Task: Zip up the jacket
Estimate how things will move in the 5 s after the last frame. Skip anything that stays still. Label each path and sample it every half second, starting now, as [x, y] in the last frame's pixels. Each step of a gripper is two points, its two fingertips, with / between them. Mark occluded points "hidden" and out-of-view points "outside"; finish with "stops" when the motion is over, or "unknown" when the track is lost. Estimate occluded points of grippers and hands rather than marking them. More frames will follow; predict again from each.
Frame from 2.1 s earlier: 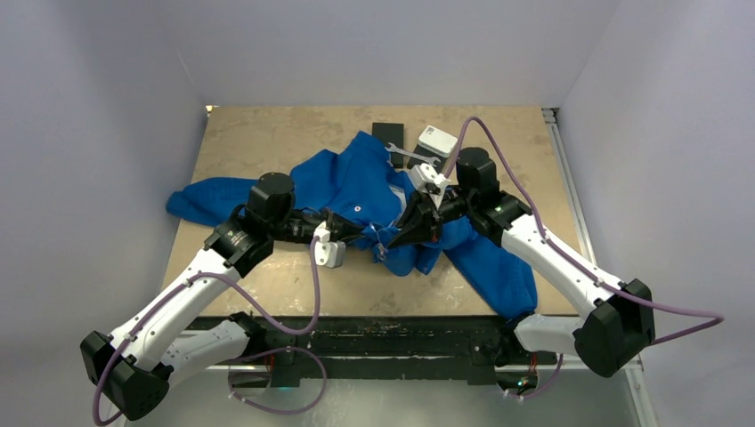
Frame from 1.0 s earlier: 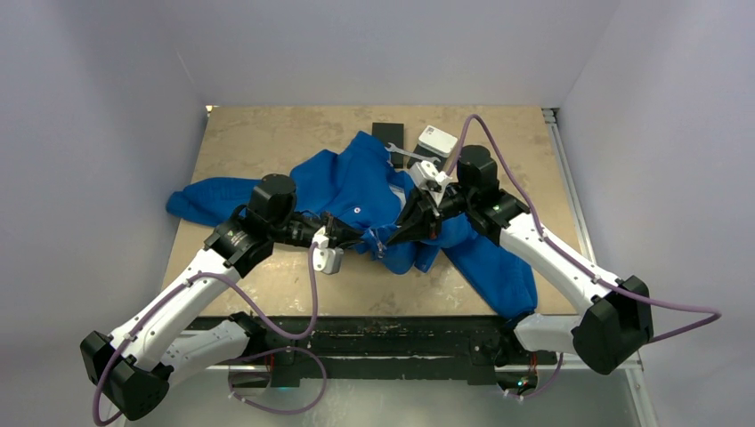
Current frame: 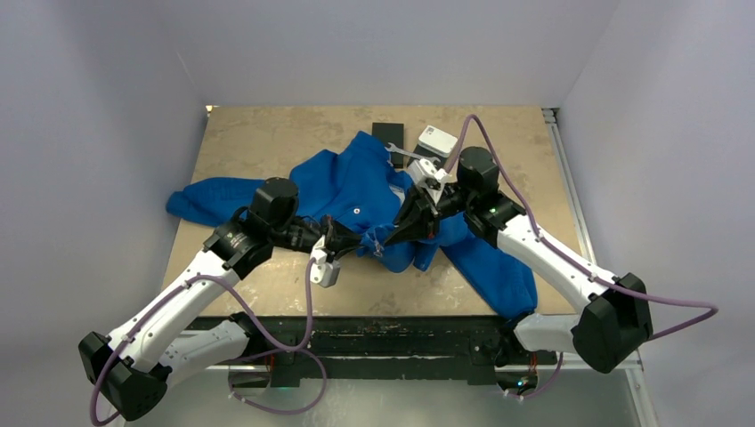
robot's right gripper: [381, 241]/[380, 239] [377, 246]/[376, 245] [374, 245]/[374, 243] [374, 255]/[373, 254] [373, 252]/[372, 250] [372, 250]/[372, 248] [379, 259]/[378, 257] [385, 263]/[384, 261] [384, 255]/[384, 253] [388, 247]/[388, 245] [386, 245]/[386, 243]

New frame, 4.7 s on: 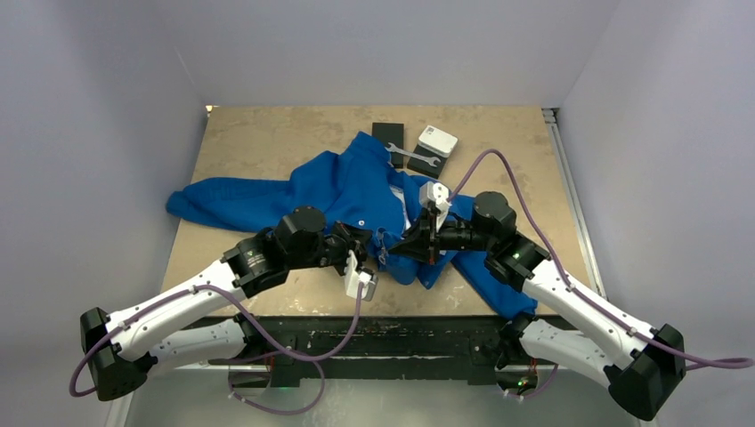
robot's left gripper: [374, 234]/[373, 236] [373, 235]/[372, 236] [370, 238]/[370, 240] [365, 230]/[365, 232] [372, 204]/[371, 205] [371, 194]/[370, 195] [371, 194]/[370, 195] [368, 198]/[367, 200] [366, 214]/[366, 216] [366, 223]/[365, 225] [367, 223]/[366, 225]
robot's right gripper: [388, 247]/[388, 245] [386, 242]/[386, 240] [384, 241]/[385, 239] [386, 246]/[386, 244] [385, 228]/[385, 226] [391, 215]/[391, 213] [389, 216]/[389, 214] [388, 221]/[388, 219] [387, 224]/[386, 222] [385, 231]/[385, 230] [384, 232]/[383, 230]

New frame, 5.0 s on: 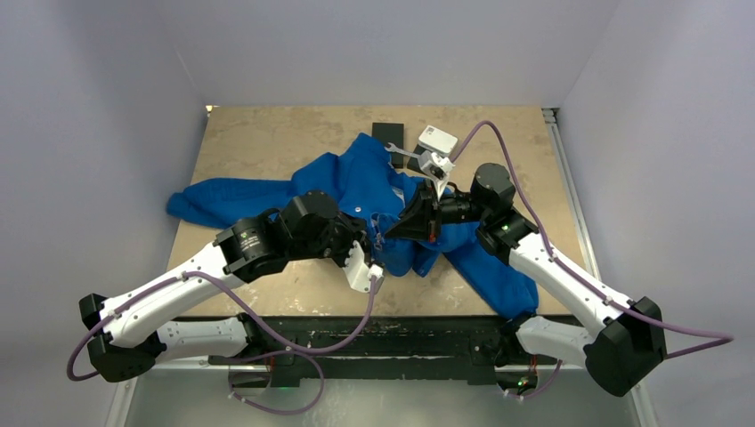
robot's left gripper: [367, 223]/[366, 225] [367, 221]/[367, 223] [367, 222]/[366, 224] [367, 221]/[366, 223] [367, 221]/[366, 222] [368, 217]/[367, 218] [368, 217]/[367, 219] [368, 218]/[368, 219] [369, 217]/[368, 219] [369, 219]/[368, 220] [364, 239]/[364, 243]
robot's right gripper: [384, 231]/[383, 230] [383, 230]/[383, 229] [383, 230]/[383, 229] [382, 227]/[382, 225] [381, 222]/[381, 221] [387, 230]/[387, 228] [386, 226]/[386, 225] [384, 226]/[384, 224] [383, 223]/[382, 222] [382, 222]/[382, 221] [395, 219]/[395, 217]

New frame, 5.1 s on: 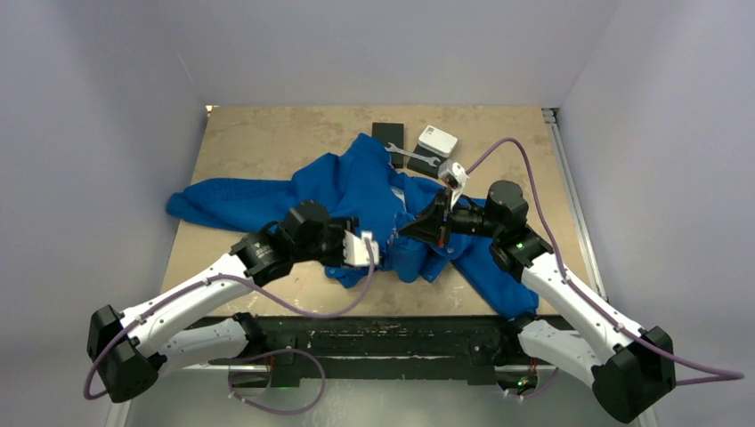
robot's left gripper: [354, 227]/[355, 248] [381, 216]/[383, 236] [393, 213]/[394, 229] [397, 218]/[397, 221] [385, 219]/[385, 221] [383, 217]/[383, 219] [383, 216]/[384, 217] [380, 212]/[381, 214] [373, 203]/[375, 208] [374, 210]/[375, 224] [377, 231]/[376, 241]
robot's right gripper: [399, 227]/[399, 226] [399, 231]/[399, 230] [399, 228]/[399, 226] [397, 226]/[397, 224] [397, 229]/[398, 221] [387, 227]/[388, 197] [379, 233]/[378, 226] [377, 235]/[374, 225] [368, 219]/[368, 218] [376, 242]/[376, 241] [377, 248]/[377, 247]

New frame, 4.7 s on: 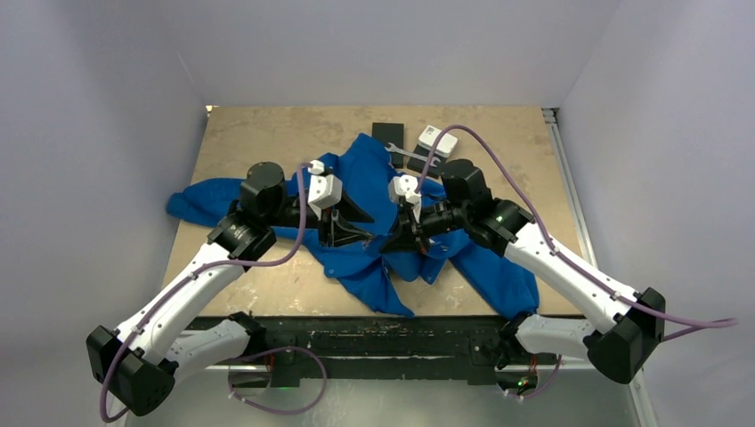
robot's left gripper: [375, 221]/[375, 234] [378, 235]/[378, 240] [378, 237]/[377, 238] [379, 226]/[379, 227] [375, 215]/[375, 216] [370, 206]/[371, 207] [368, 199]/[369, 200] [366, 199]/[367, 200] [366, 199]/[366, 200] [367, 205]/[367, 206] [362, 197]/[368, 211]
robot's right gripper: [379, 248]/[379, 247] [377, 246]/[377, 245] [378, 239]/[378, 238] [378, 247]/[379, 239] [368, 242]/[369, 227] [366, 236]/[365, 220] [365, 220]/[366, 207] [356, 211]/[357, 203] [353, 217]/[355, 208] [361, 225]/[361, 220] [363, 227]/[364, 226]

